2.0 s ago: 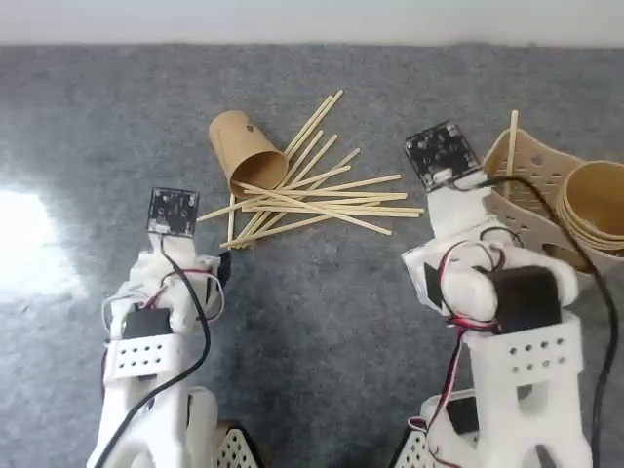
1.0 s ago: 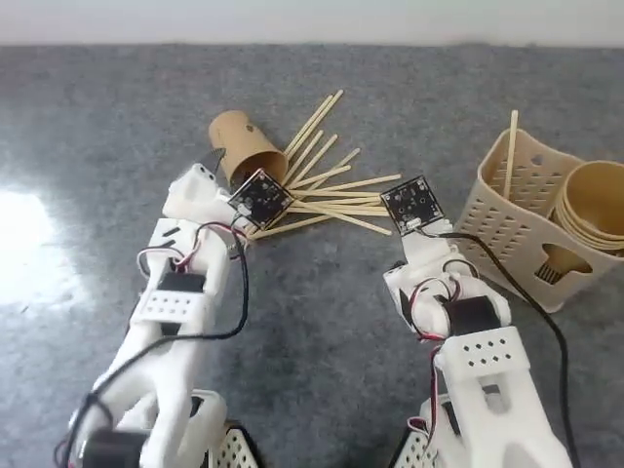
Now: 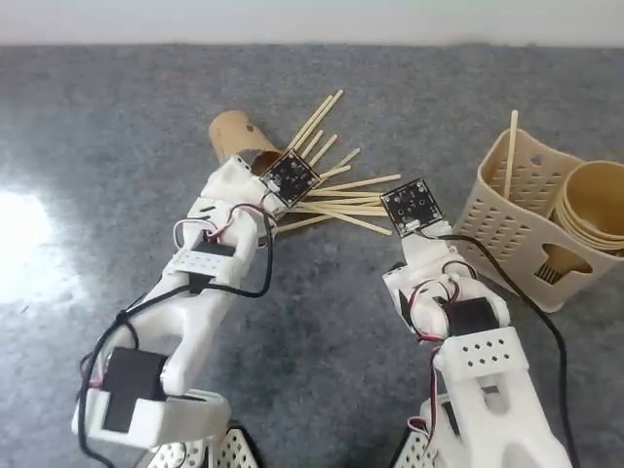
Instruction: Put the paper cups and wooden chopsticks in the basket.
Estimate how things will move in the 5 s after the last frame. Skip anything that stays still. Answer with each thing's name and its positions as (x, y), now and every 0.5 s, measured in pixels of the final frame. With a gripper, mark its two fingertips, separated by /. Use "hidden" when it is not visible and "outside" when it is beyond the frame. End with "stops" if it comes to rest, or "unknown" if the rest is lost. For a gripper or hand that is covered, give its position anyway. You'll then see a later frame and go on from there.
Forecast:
brown paper cup: (248, 155) (218, 162) (181, 168) (184, 170) (188, 170) (189, 170) (189, 169) (196, 173) (216, 186) (236, 199) (270, 235)
wooden chopstick: (313, 208) (313, 208) (310, 219) stops
left gripper: (261, 152)/(276, 180) (241, 144)/(247, 173) (200, 130)/(222, 150) (133, 148)/(174, 170) (133, 168)/(174, 194) (146, 170)/(182, 200) (155, 150)/(182, 178) (173, 144)/(188, 165) (194, 157)/(207, 174) (214, 170)/(226, 183) (253, 204)/(261, 216)
right gripper: (400, 264)/(411, 259) (400, 263)/(411, 259) (400, 262)/(411, 258) (400, 265)/(411, 260) (400, 265)/(411, 260) (400, 264)/(411, 259) (400, 264)/(411, 259) (400, 264)/(412, 259) (400, 266)/(412, 261) (401, 268)/(412, 263) (415, 264)/(428, 260)

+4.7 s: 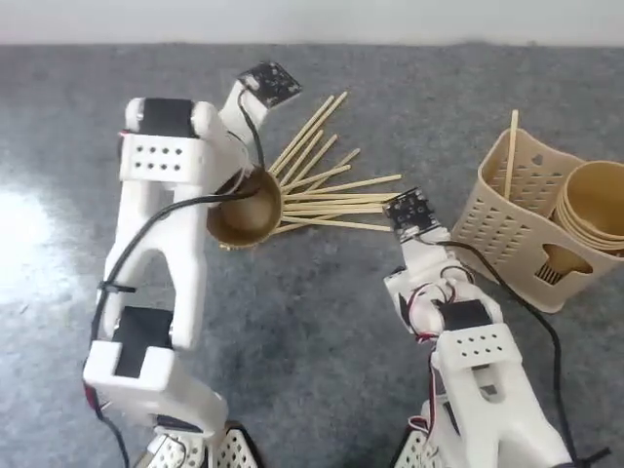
brown paper cup: (244, 205) (288, 255) (323, 295) (322, 292) stops
left gripper: (222, 175)/(234, 186) (273, 224)/(279, 236) (313, 258)/(315, 273) (306, 235)/(318, 261) (299, 212)/(320, 249) (271, 199)/(302, 238) (211, 202)/(254, 229) (151, 204)/(206, 219) (143, 255)/(201, 254) (152, 274)/(211, 266) (155, 275)/(214, 266)
right gripper: (401, 269)/(412, 264) (425, 260)/(438, 257) (445, 253)/(458, 252) (445, 253)/(458, 252) (445, 253)/(458, 252) (447, 251)/(460, 250) (452, 248)/(466, 246) (457, 244)/(471, 242) (447, 236)/(463, 231) (381, 238)/(406, 226) (345, 254)/(375, 237)

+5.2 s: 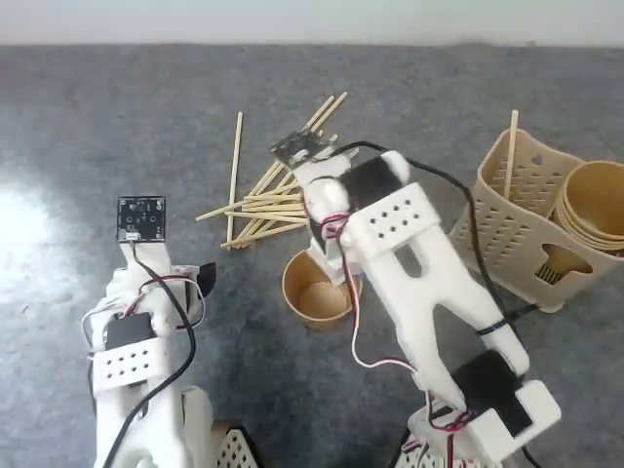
brown paper cup: (322, 288) (327, 287) (324, 287) (322, 288) (322, 288) (317, 289) (319, 269) (382, 217) (509, 169) (593, 202) (594, 208)
right gripper: (335, 262)/(367, 243) (337, 268)/(367, 246) (338, 262)/(367, 241) (338, 258)/(367, 239) (337, 261)/(365, 242) (332, 268)/(354, 252) (336, 253)/(348, 243) (407, 207)/(420, 199) (548, 173)/(564, 167) outside (618, 214)/(622, 208)

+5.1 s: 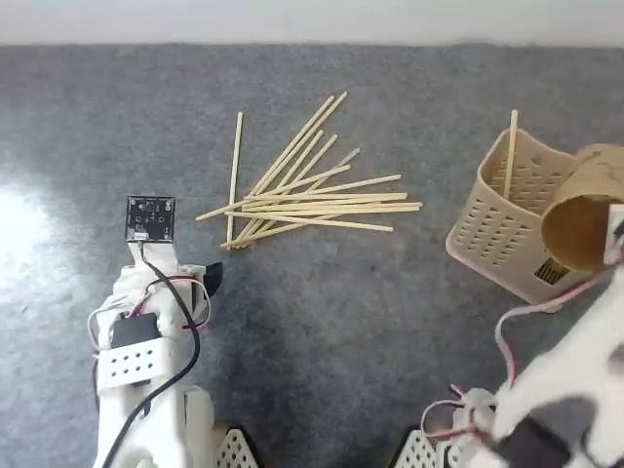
brown paper cup: (592, 209) (594, 215) (597, 221) (603, 214) (609, 205) (614, 196) (611, 190) (605, 188) (604, 194) (611, 202) (615, 202)
right gripper: (618, 214)/(622, 208) outside outside outside outside outside outside outside (615, 202)/(622, 196) outside outside

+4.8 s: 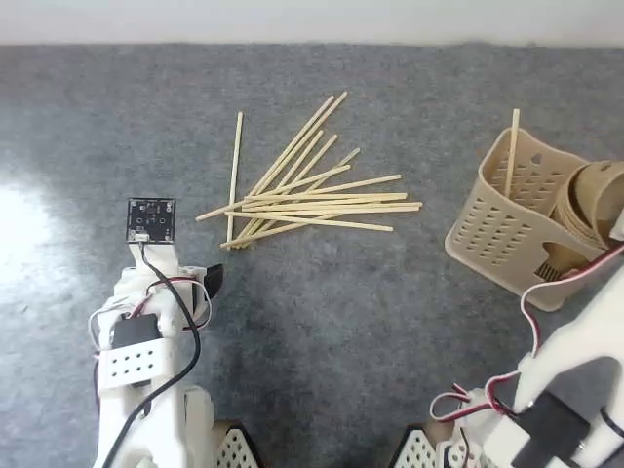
left gripper: (164, 275)/(221, 265) (164, 275)/(221, 265) (164, 275)/(221, 265) (164, 275)/(221, 265) (164, 275)/(221, 265) (164, 275)/(221, 265) (164, 275)/(221, 265) (173, 271)/(231, 269) (190, 266)/(246, 276) (220, 247)/(266, 271) (260, 220)/(289, 257)
right gripper: outside outside (617, 183)/(622, 179) (610, 184)/(622, 181) (598, 197)/(610, 196) (594, 202)/(607, 201) (602, 200)/(615, 199) (553, 227)/(566, 224) (464, 272)/(477, 267) (425, 288)/(438, 282) (420, 284)/(432, 278)

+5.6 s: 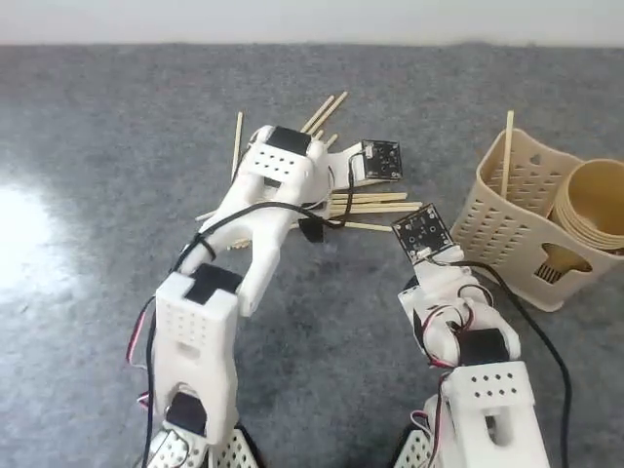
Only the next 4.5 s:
wooden chopstick: (326, 197) (326, 199) (327, 201) (331, 205) (339, 198) (338, 195) (355, 182) (360, 167) (384, 168) (423, 169)
wooden chopstick: (338, 206) (338, 205) (339, 205) (342, 209) (354, 201) (357, 200) (372, 184) (366, 215) (353, 251) (353, 251)
wooden chopstick: (309, 221) (310, 214) (310, 208) (314, 212) (320, 216) stops
left gripper: (308, 187)/(316, 241) (308, 192)/(314, 227) (309, 196)/(312, 217) (318, 199)/(318, 217) (336, 193)/(337, 208) (337, 190)/(338, 205) (337, 174)/(338, 187) (326, 159)/(327, 171) (344, 161)/(345, 174) (391, 162)/(391, 175)
right gripper: (412, 280)/(425, 274) (412, 281)/(425, 275) (412, 282)/(425, 276) (412, 282)/(425, 276) (422, 279)/(434, 274) (447, 266)/(460, 263) (450, 263)/(464, 261) stops

